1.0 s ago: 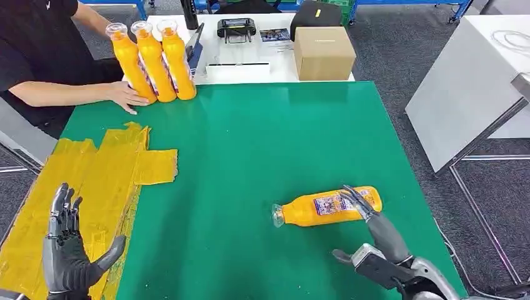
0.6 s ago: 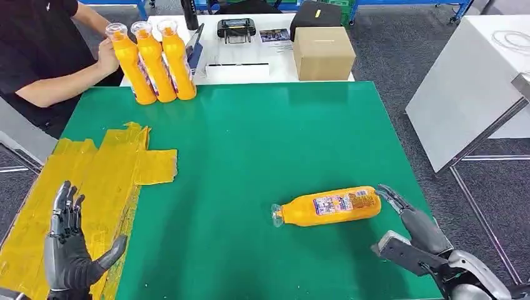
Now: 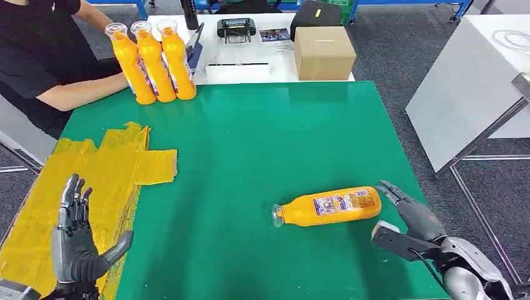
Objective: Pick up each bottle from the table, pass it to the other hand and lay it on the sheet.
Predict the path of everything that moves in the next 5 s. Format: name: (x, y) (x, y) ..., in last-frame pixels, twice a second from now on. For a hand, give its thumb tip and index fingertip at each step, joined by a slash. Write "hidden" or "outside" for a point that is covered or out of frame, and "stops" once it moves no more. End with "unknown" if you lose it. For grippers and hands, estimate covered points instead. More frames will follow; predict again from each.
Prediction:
orange juice bottle: (330, 206) (327, 206) (324, 205) (324, 206) (325, 206) (321, 206) (319, 203) (318, 198) (276, 196) (224, 194) (180, 203)
left robot hand: (130, 232)/(75, 175) (134, 232)/(81, 173) (138, 231)/(86, 172) (138, 232)/(86, 172) (138, 231)/(85, 172) (148, 223)/(101, 164) (155, 219)/(110, 160) (156, 218)/(113, 159) (157, 231)/(125, 170) (159, 248)/(140, 185) (160, 256)/(148, 192)
right robot hand: (378, 231)/(375, 186) (363, 227)/(360, 184) (348, 224)/(344, 181) (353, 224)/(347, 179) (352, 222)/(346, 180) (344, 222)/(333, 180) (341, 220)/(332, 184) (338, 217)/(332, 183) (294, 223)/(294, 185) (240, 232)/(246, 189) (198, 248)/(206, 201)

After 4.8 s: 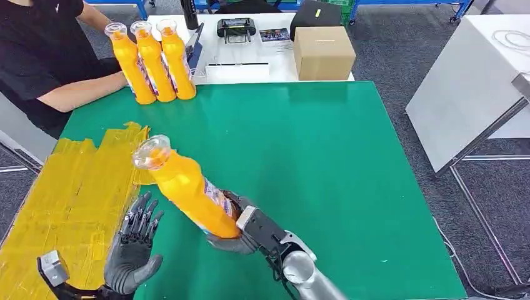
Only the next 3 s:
orange juice bottle: (193, 193) (161, 219) (141, 235) (134, 234) (123, 230) (111, 227) (104, 225)
left robot hand: (160, 258)/(148, 193) (161, 254)/(147, 190) (162, 252)/(148, 194) (156, 249)/(145, 201) (143, 245)/(132, 198) (129, 240)/(119, 194) (121, 238)/(112, 191)
right robot hand: (208, 237)/(217, 191) (182, 263)/(190, 215) (166, 280)/(173, 229) (173, 280)/(180, 227) (192, 277)/(200, 218) (212, 274)/(221, 209) (224, 273)/(233, 204)

